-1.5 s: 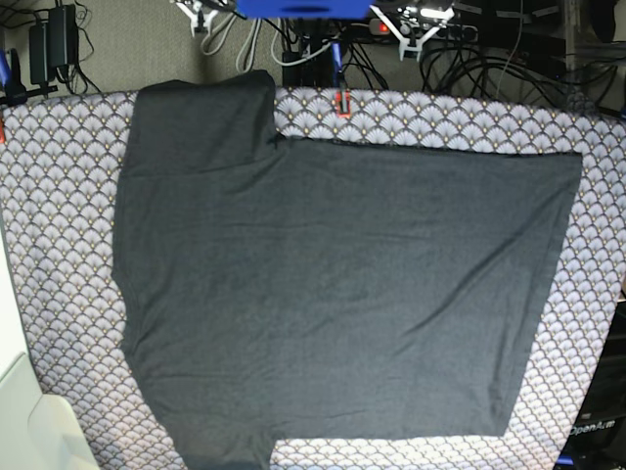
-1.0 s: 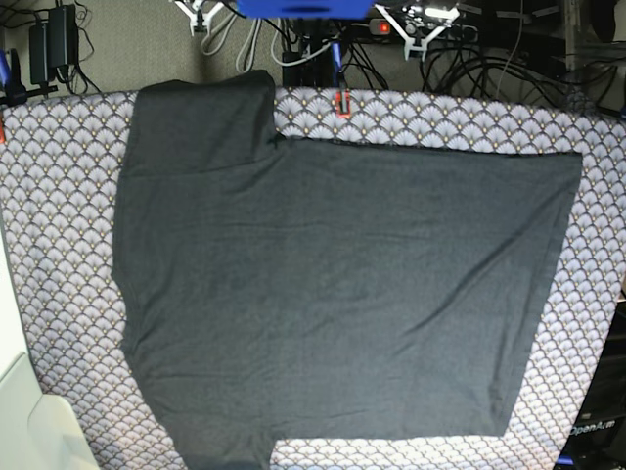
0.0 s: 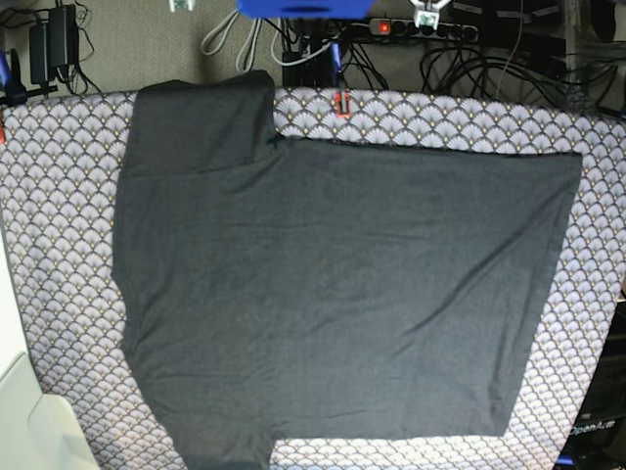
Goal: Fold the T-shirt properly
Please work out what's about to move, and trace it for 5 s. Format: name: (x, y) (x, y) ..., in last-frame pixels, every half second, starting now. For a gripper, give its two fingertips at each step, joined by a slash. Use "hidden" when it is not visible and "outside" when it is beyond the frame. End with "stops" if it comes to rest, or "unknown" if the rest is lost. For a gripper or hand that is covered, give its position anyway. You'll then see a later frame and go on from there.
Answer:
robot's left gripper: outside (438, 22)/(438, 22) (496, 71)/(496, 71) (505, 93)/(505, 93) (544, 116)/(543, 116) (545, 115)/(545, 115) (545, 112)/(545, 112) (584, 124)/(584, 124) (601, 158)/(574, 171) (593, 160)/(571, 177) (592, 163)/(570, 180)
robot's right gripper: outside (161, 10)/(160, 10) (126, 102)/(124, 102) (158, 129)/(137, 133) (146, 135)/(123, 135) (147, 117)/(126, 116) (160, 110)/(150, 111) (155, 113)/(153, 113) stops

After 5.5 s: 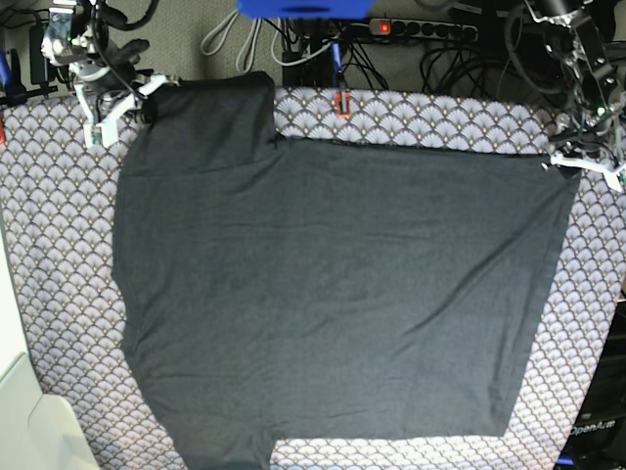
dark grey T-shirt: (320, 278) (320, 278) (320, 278) (320, 278) (318, 279) (314, 284) (312, 299) (310, 314) (312, 322) (315, 327) (316, 330)
robot's left gripper: (590, 157)/(569, 174) (588, 164)/(570, 180) (579, 171)/(578, 173) (567, 184)/(565, 185) (578, 194)/(577, 195) (579, 228)/(577, 228) (582, 247)/(581, 248) (580, 265)/(578, 266) (567, 282)/(566, 283) (576, 308)/(574, 309) (577, 308)/(576, 309)
robot's right gripper: (154, 113)/(153, 113) (154, 113)/(153, 113) (154, 113)/(153, 113) (146, 117)/(145, 117) (136, 151)/(134, 151) (131, 189)/(130, 190) (117, 227)/(115, 227) (112, 258)/(110, 258) (116, 281)/(114, 282) (115, 293)/(113, 293) (114, 302)/(112, 302)

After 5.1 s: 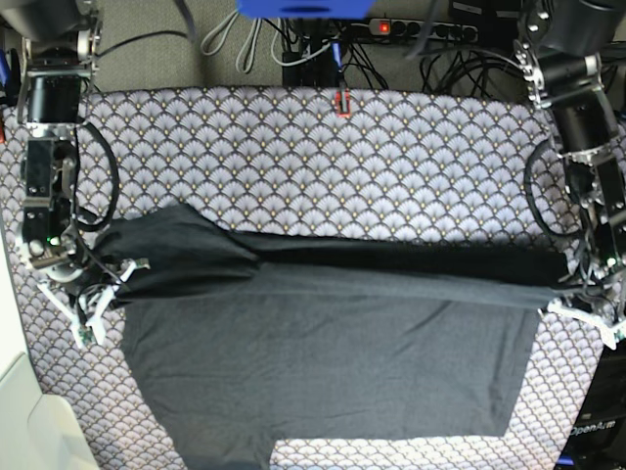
robot's left gripper: (578, 312)/(576, 313) (585, 308)/(569, 317) (585, 278)/(561, 291) (583, 246)/(560, 261) (581, 243)/(560, 259) (565, 260)/(542, 274) (564, 250)/(541, 264) (565, 248)/(542, 262) (553, 255)/(552, 256) stops
robot's right gripper: (114, 301)/(112, 302) (119, 298)/(107, 300) (115, 278)/(91, 282) (106, 252)/(83, 255) (115, 235)/(92, 238) (115, 235)/(92, 238) (115, 235)/(92, 237) (115, 235)/(92, 237) (115, 235)/(92, 238) (108, 237)/(85, 240) (116, 215)/(91, 218)

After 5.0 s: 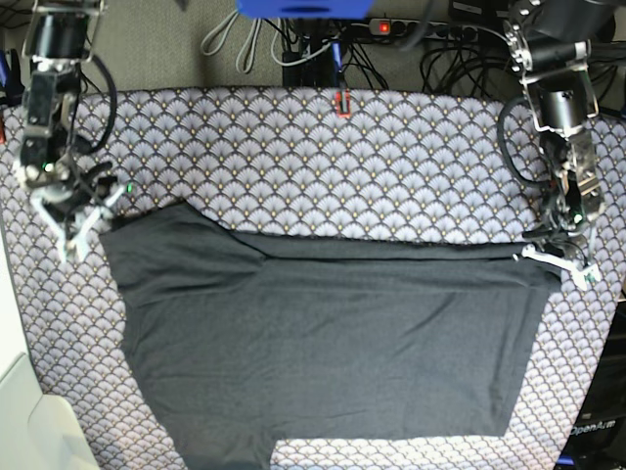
robot's right gripper: (114, 218)/(88, 221) (122, 224)/(96, 226) (123, 217)/(98, 219) (122, 227)/(99, 228) (110, 230)/(108, 230) (104, 245)/(103, 245) (126, 213)/(125, 213) (140, 225)/(139, 226) (143, 223)/(142, 223) (178, 211)/(160, 221) (174, 197)/(154, 213)

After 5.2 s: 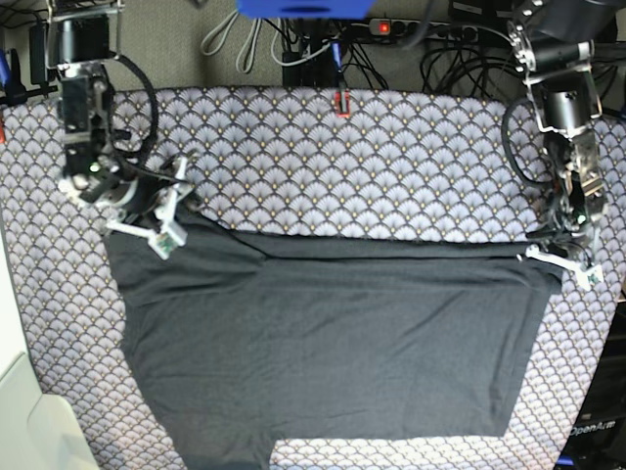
dark grey T-shirt: (316, 332) (317, 333) (317, 333) (317, 334) (318, 335) (318, 335) (318, 335) (318, 335) (318, 335) (317, 334) (315, 310)
robot's right gripper: (197, 200)/(177, 216) (196, 211)/(184, 219) (178, 244)/(176, 246) (209, 260)/(206, 263) (195, 286)/(175, 302) (132, 237)/(108, 248) (128, 221)/(103, 230) (140, 216)/(115, 225) (140, 217)/(121, 225) (123, 217)/(121, 218) (101, 200)/(98, 201)

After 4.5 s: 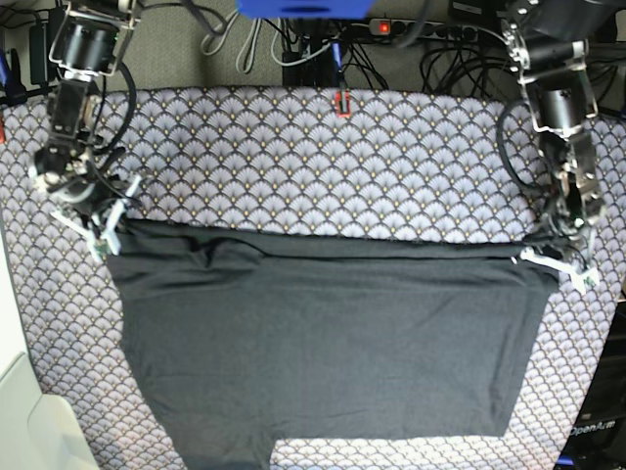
dark grey T-shirt: (317, 334) (315, 310) (317, 276) (318, 258) (316, 267) (315, 269) (317, 252) (318, 243) stops
robot's left gripper: (550, 257)/(548, 258) (568, 255)/(566, 256) (609, 203)/(607, 204) (606, 174)/(604, 175) (599, 211)/(597, 212) (593, 224)/(592, 225) (594, 179)/(592, 179) (584, 163)/(582, 163) (581, 150)/(579, 150) (593, 142)/(569, 149) (622, 216)/(596, 226)
robot's right gripper: (123, 217)/(121, 218) (101, 200)/(98, 201) (97, 160)/(94, 162) (59, 168)/(56, 169) (61, 196)/(59, 197) (61, 199)/(59, 200) (79, 145)/(78, 146) (83, 128)/(82, 129) (86, 120)/(82, 122) (60, 111)/(37, 123) (54, 202)/(30, 213)

